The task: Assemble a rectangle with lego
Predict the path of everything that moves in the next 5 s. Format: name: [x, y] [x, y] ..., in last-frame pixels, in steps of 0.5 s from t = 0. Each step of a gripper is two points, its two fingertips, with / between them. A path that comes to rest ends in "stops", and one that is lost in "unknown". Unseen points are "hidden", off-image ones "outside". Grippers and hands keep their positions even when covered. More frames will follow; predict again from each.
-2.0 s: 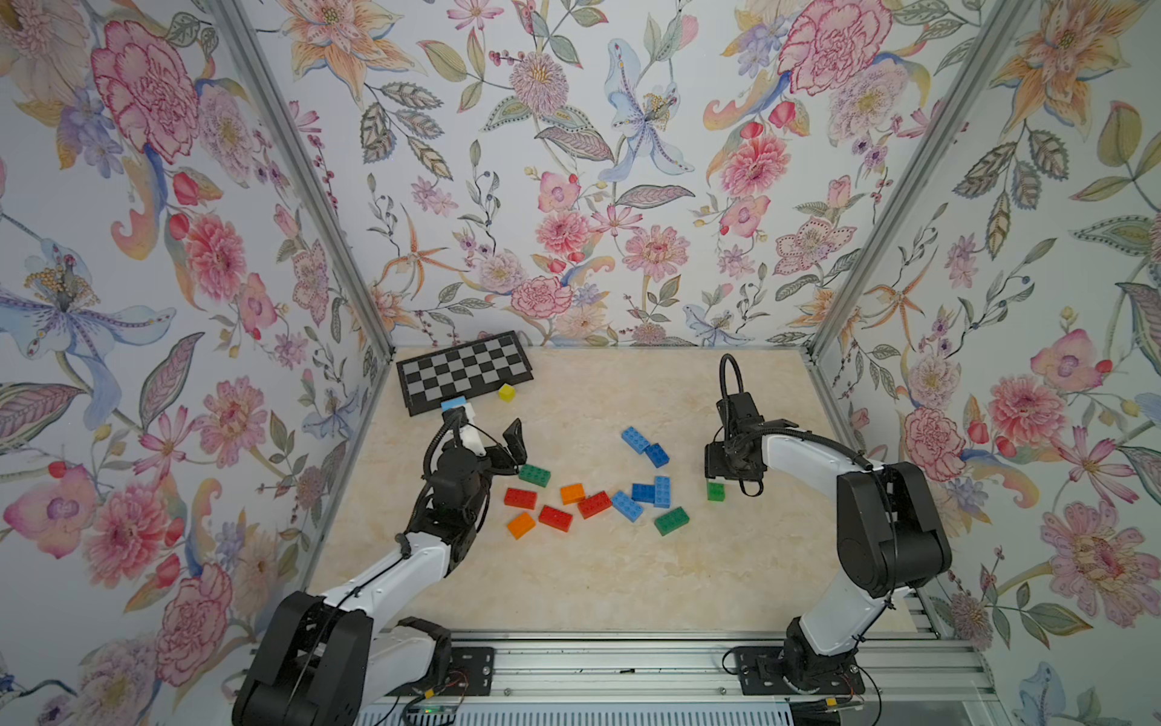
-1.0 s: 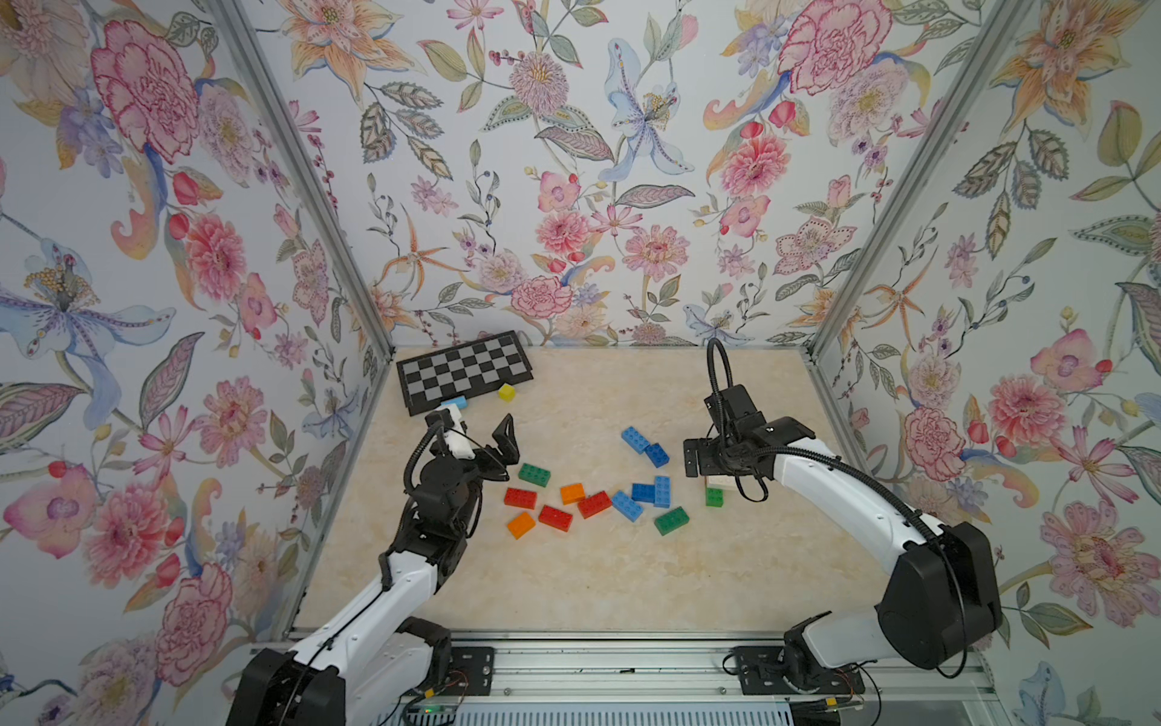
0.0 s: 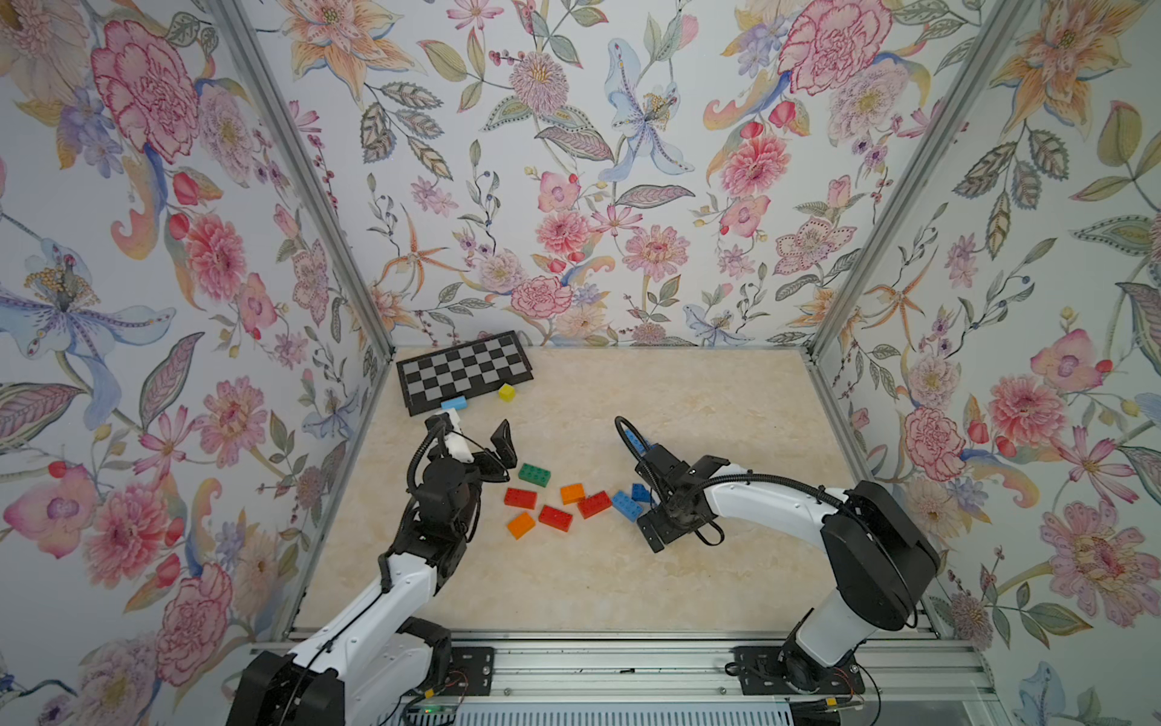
robot's right gripper: [651, 540]/[689, 517] [655, 529]/[683, 515] [656, 521]/[682, 511] [710, 463]/[740, 468] [718, 450]/[747, 455] [708, 459]/[736, 461] [702, 469]/[729, 470] [703, 476]/[731, 476] stops

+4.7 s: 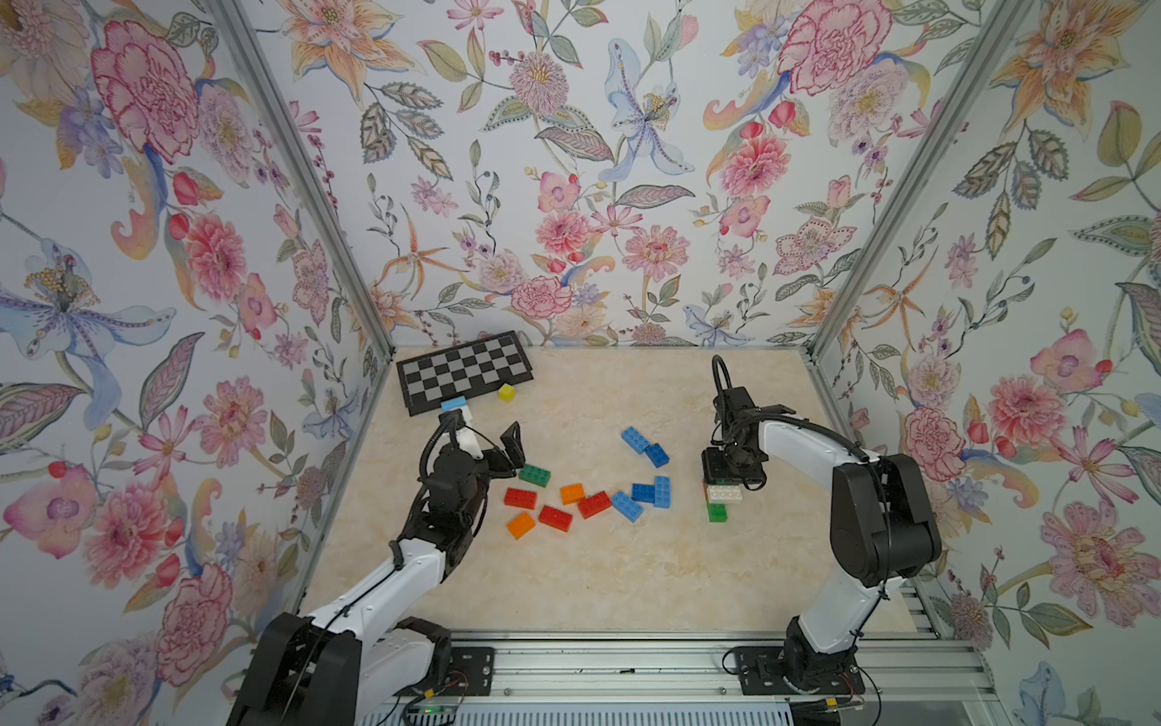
robot's left gripper: [476, 432]/[518, 425] [476, 433]/[518, 426] [476, 433]/[518, 426] [475, 432]/[517, 425] [481, 430]/[525, 425] [504, 441]/[541, 452] [522, 452]/[556, 467] [527, 463]/[554, 475] [528, 466]/[553, 475] [541, 452]/[569, 456] [610, 496]/[640, 499]
robot's right gripper: [706, 481]/[734, 481] [706, 483]/[734, 482] [705, 482]/[733, 480] [694, 472]/[738, 469] [689, 450]/[738, 446] [706, 450]/[758, 450] [710, 452]/[763, 453] [711, 452]/[764, 453] [713, 452]/[766, 452] [713, 453]/[766, 454] [725, 461]/[779, 466]

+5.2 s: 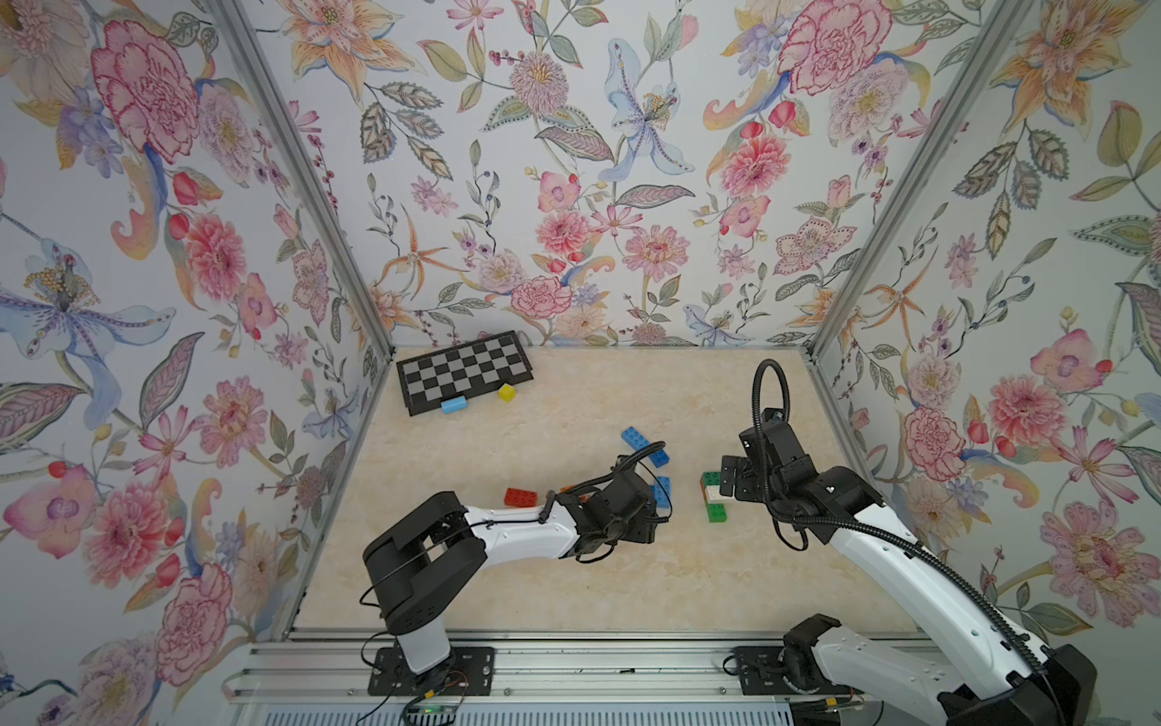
robot's left gripper: [628, 516]/[657, 520] [655, 524]/[690, 526] [653, 499]/[694, 503] [567, 486]/[611, 484] [557, 479]/[601, 477] [560, 479]/[603, 476] stops
robot's right gripper: [728, 470]/[782, 475] [733, 476]/[787, 483] [726, 491]/[778, 500] [672, 541]/[722, 542] [655, 543]/[700, 544] [654, 538]/[695, 540] [659, 537]/[694, 539] [662, 536]/[692, 538] [688, 517]/[719, 517] [711, 511]/[742, 510] [711, 518]/[741, 517]

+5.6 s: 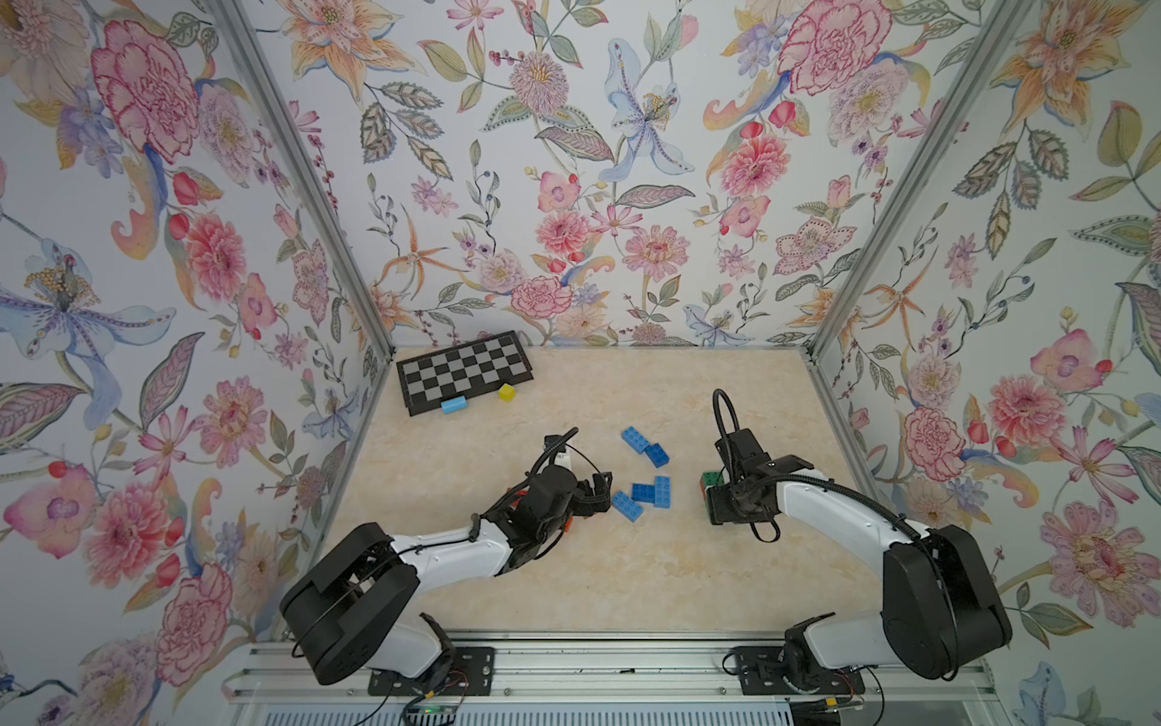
robot's left gripper: [569, 476]/[610, 475] [569, 476]/[610, 475] [569, 475]/[611, 474] [570, 475]/[611, 474] [570, 475]/[611, 474] [570, 475]/[611, 474] [570, 475]/[611, 474] [570, 475]/[611, 474] [570, 475]/[611, 474] [570, 472]/[611, 471] [534, 465]/[575, 459]
robot's right gripper: [712, 513]/[742, 512] [713, 510]/[743, 508] [709, 509]/[738, 508] [710, 509]/[739, 508] [708, 499]/[737, 499] [707, 498]/[735, 497] [711, 499]/[740, 498] [711, 500]/[740, 498] [708, 496]/[737, 494] [702, 494]/[746, 493] [678, 496]/[724, 492]

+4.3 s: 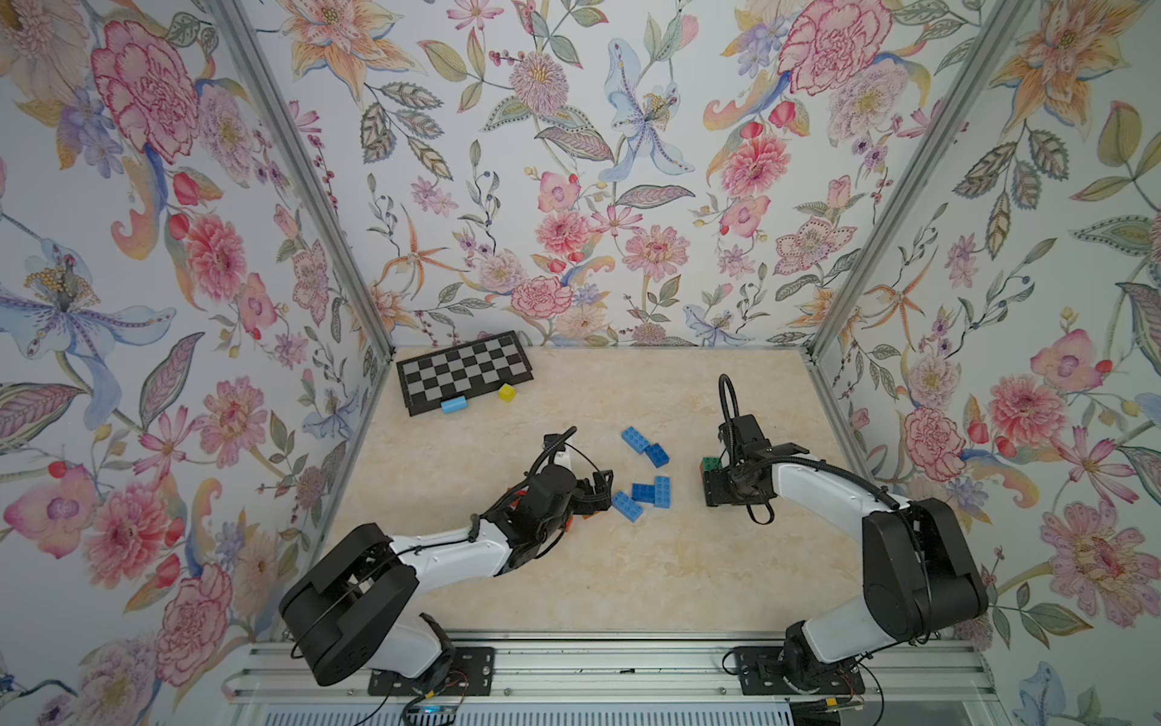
dark blue brick: [642, 492] [642, 492] hidden hidden hidden hidden [642, 488] hidden hidden hidden [668, 537]
robot's left gripper: [570, 474]/[611, 473] [557, 463]/[598, 460] [514, 477]/[556, 468] stops
robot's right gripper: [706, 495]/[738, 494] [703, 486]/[750, 488] [647, 501]/[679, 491] [641, 500]/[677, 481] [639, 499]/[674, 478] [633, 483]/[655, 470] [633, 483]/[644, 477] [652, 497]/[666, 494] [665, 541]/[680, 538] [660, 536]/[674, 535] [646, 533]/[677, 532]

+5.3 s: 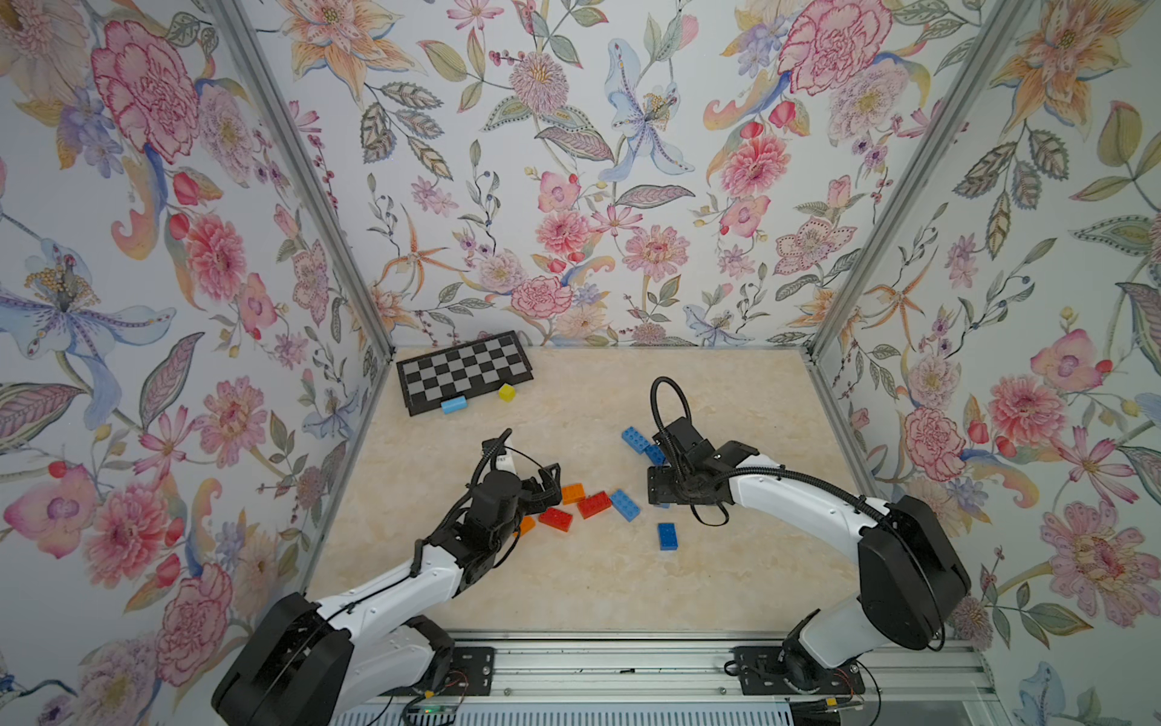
robot's right gripper: [650, 491]/[685, 491] [650, 458]/[683, 454] [645, 454]/[669, 449] [650, 455]/[662, 453] [653, 455]/[667, 453] [667, 541]/[681, 539] [666, 573]/[681, 571] [667, 566]/[682, 564] [664, 560]/[678, 559] [655, 558]/[682, 555] [645, 543]/[691, 540]

